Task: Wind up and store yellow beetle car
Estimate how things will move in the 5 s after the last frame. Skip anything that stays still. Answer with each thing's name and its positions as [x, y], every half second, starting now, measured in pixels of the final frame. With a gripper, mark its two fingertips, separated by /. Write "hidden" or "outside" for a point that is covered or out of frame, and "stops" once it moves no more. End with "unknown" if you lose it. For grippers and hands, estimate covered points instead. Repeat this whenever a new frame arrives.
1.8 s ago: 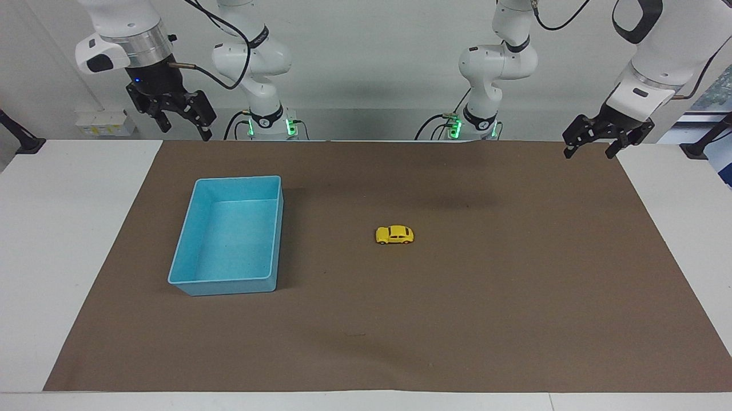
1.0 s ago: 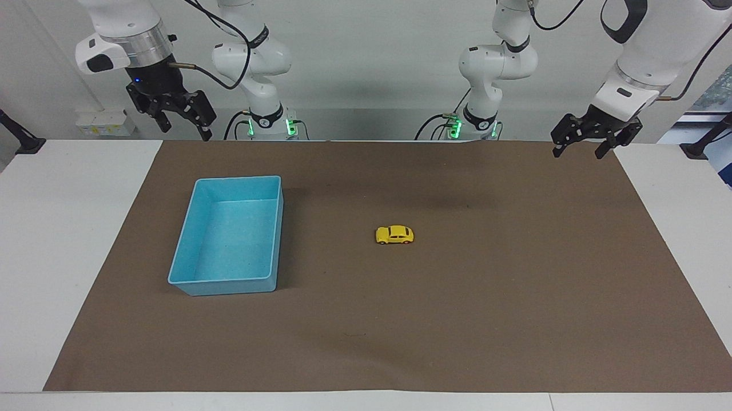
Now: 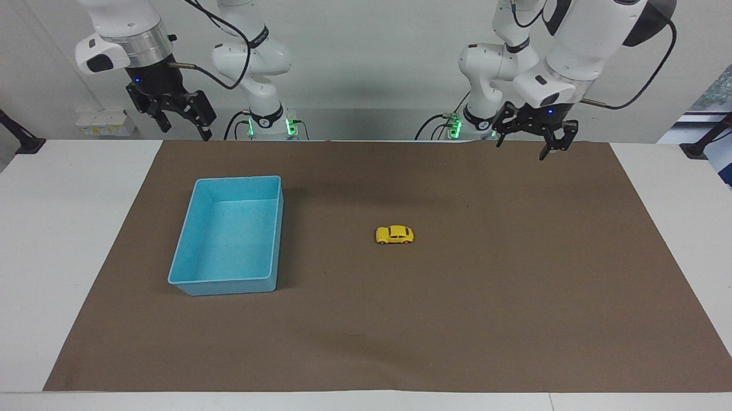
yellow beetle toy car: [395, 234] [395, 234] [395, 234] [395, 234] [395, 234] [395, 234] [394, 233] [393, 232] [396, 232] [409, 232] [426, 233]
robot's left gripper: [495, 145]/[534, 160] [477, 157]/[505, 183] [443, 187]/[457, 216] [400, 204]/[406, 232] [395, 211]/[400, 237] [393, 214]/[398, 239] [392, 224]/[395, 238] [393, 226]/[395, 236] [398, 226]/[400, 237] [414, 227]/[416, 238] [436, 229]/[439, 240]

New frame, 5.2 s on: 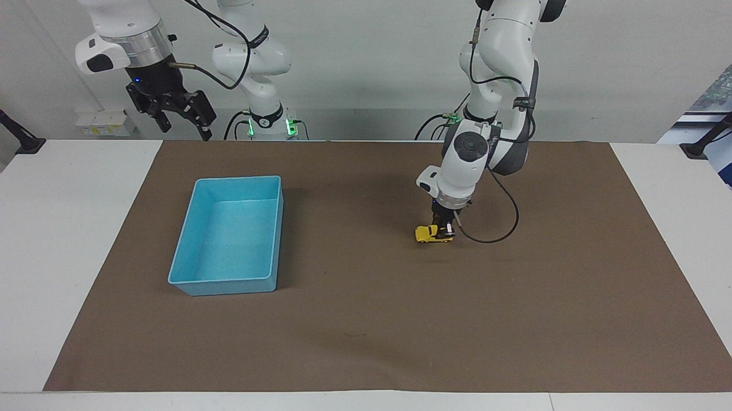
yellow beetle toy car: [433, 234] [450, 236] [342, 234] [306, 234] [300, 234] stops
robot's left gripper: [449, 230]/[452, 242] [463, 224]/[472, 250] [494, 221]/[519, 246] [541, 209]/[582, 223] [560, 191]/[602, 193] [562, 166]/[603, 168] stops
robot's right gripper: [168, 128]/[206, 137] [168, 128]/[206, 137] [168, 128]/[206, 137] [168, 128]/[206, 137] [168, 128]/[206, 137] [168, 128]/[206, 137] [168, 128]/[207, 136] [193, 122]/[237, 118] [243, 163]/[271, 139] [280, 214]/[292, 186] [296, 225]/[303, 198]

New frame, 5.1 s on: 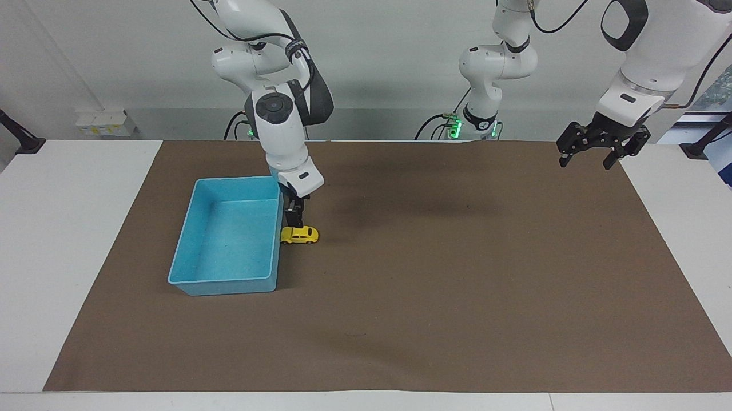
yellow beetle toy car: [300, 234] [300, 234] [300, 234] [300, 232] [303, 232] [307, 234] [274, 220] [248, 220] [245, 227] [243, 234] [243, 236]
robot's right gripper: [298, 225]/[304, 198] [301, 229]/[304, 204] [296, 238]/[300, 213] [298, 236]/[299, 224] [305, 241]/[307, 229] [304, 235]/[306, 222] [276, 223]/[280, 209] [240, 225]/[242, 211] [240, 232]/[241, 219] [240, 240]/[242, 227] [238, 243]/[242, 219]

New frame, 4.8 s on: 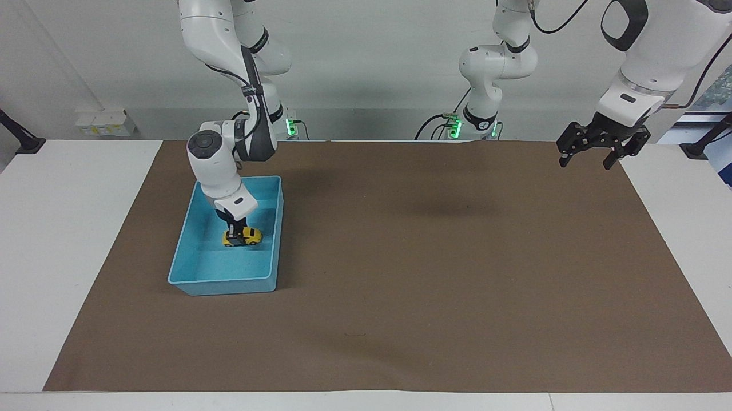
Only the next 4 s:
robot's right gripper: [240, 243]/[243, 226] [233, 234]/[240, 206] [215, 206]/[237, 179] [204, 163]/[245, 153] [197, 145]/[235, 153] [189, 146]/[226, 154] [192, 141]/[230, 149] [186, 139]/[224, 147] [185, 139]/[223, 147]

